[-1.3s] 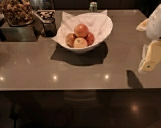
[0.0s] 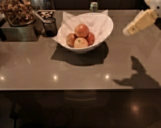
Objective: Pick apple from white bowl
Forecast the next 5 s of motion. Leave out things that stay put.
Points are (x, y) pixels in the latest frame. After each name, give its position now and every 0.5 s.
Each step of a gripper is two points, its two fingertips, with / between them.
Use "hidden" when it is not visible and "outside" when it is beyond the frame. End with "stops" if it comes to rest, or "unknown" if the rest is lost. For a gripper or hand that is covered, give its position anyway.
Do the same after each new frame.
robot gripper: (125, 32)/(135, 21) (120, 21)/(128, 12) (110, 21)/(118, 11) (96, 25)/(104, 14) (89, 26)/(97, 16) (89, 25)/(96, 16) (85, 26)/(90, 18) (81, 29)/(86, 20) (78, 31)/(83, 22) (78, 31)/(83, 23) (77, 32)/(82, 24)

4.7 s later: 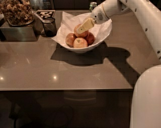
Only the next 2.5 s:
red apple: (81, 31) (82, 31) (82, 31) (82, 30) (83, 29) (83, 28)

